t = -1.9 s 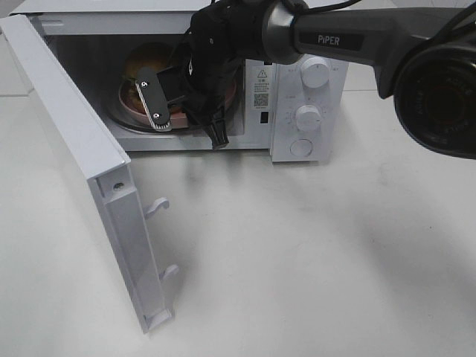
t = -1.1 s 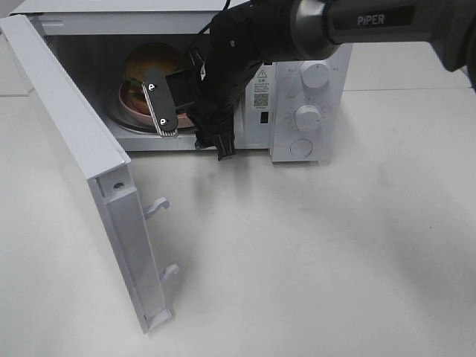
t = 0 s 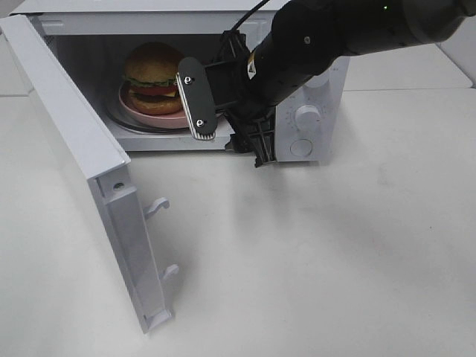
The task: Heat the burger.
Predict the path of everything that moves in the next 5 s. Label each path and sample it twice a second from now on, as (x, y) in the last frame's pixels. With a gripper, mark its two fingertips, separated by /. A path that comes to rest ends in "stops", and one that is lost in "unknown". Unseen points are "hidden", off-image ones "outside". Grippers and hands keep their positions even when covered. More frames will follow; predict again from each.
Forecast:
right gripper: (228, 147)/(232, 99) (251, 150)/(257, 100) (279, 154)/(297, 96) (329, 178)/(339, 137) (380, 198)/(391, 162) outside outside outside outside outside outside

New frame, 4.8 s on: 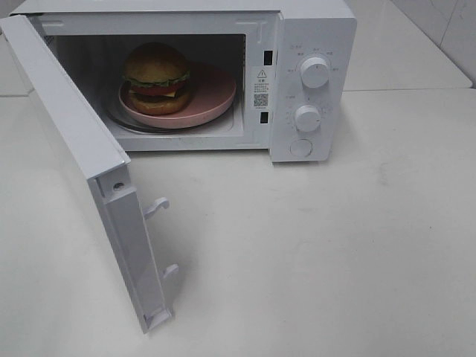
white microwave door: (85, 165) (85, 165) (85, 165) (85, 165) (85, 165) (85, 165) (85, 165) (91, 161) (102, 154) (123, 138) (147, 117)
left gripper: outside outside outside outside outside outside outside outside (59, 118)/(63, 124) (84, 107)/(89, 112) (123, 89)/(129, 93)

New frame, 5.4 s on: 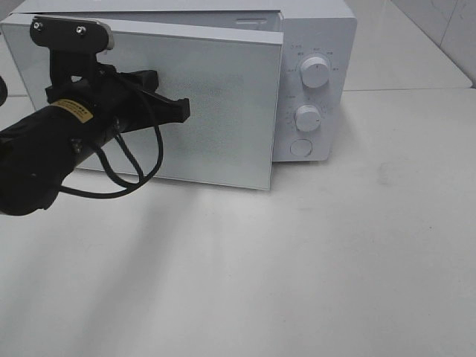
white microwave door: (150, 103) (150, 94) (150, 90) stops
left gripper: (149, 74)/(155, 76) (185, 68)/(193, 69) (200, 73)/(207, 74) (210, 99)/(219, 101) (218, 150)/(229, 155) (161, 160)/(172, 167) (88, 140)/(99, 145) outside outside outside outside

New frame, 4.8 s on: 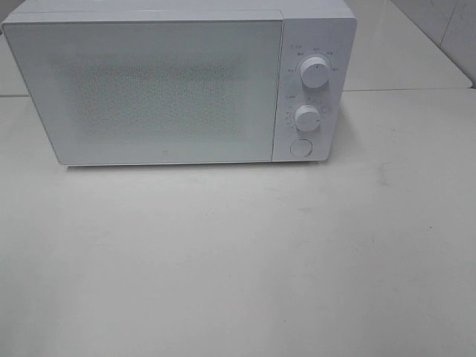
right gripper: outside outside outside outside outside outside outside outside outside (422, 60)/(467, 41) (388, 86)/(450, 74)

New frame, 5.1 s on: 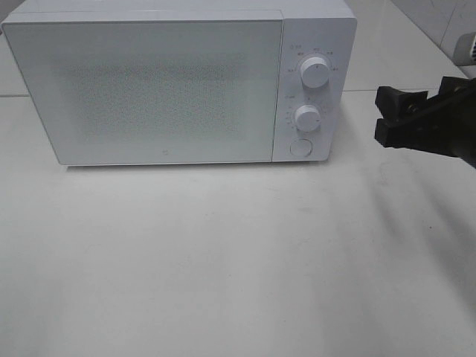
right gripper: (382, 91)/(446, 80) (353, 98)/(416, 97) (323, 143)/(384, 144) (304, 135)/(360, 137) (293, 126)/(344, 129) (295, 115)/(339, 118) (289, 109)/(333, 112) (285, 108)/(329, 111) (284, 111)/(328, 113) (292, 113)/(322, 115) (294, 112)/(320, 117)

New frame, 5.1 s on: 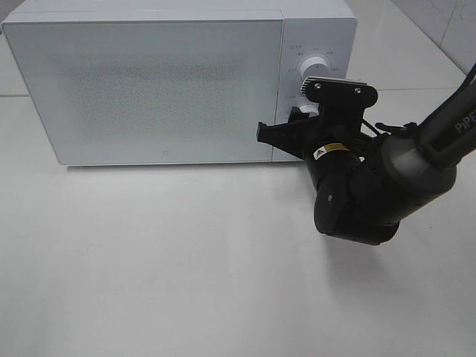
right gripper: (295, 112)/(320, 118) (299, 107)/(317, 125) (305, 105)/(311, 129) (303, 106)/(304, 131) (307, 105)/(302, 131) (309, 105)/(301, 131) (310, 106)/(300, 131) (310, 106)/(300, 131) (310, 106)/(300, 137) (311, 108)/(306, 156) (309, 113)/(315, 164)

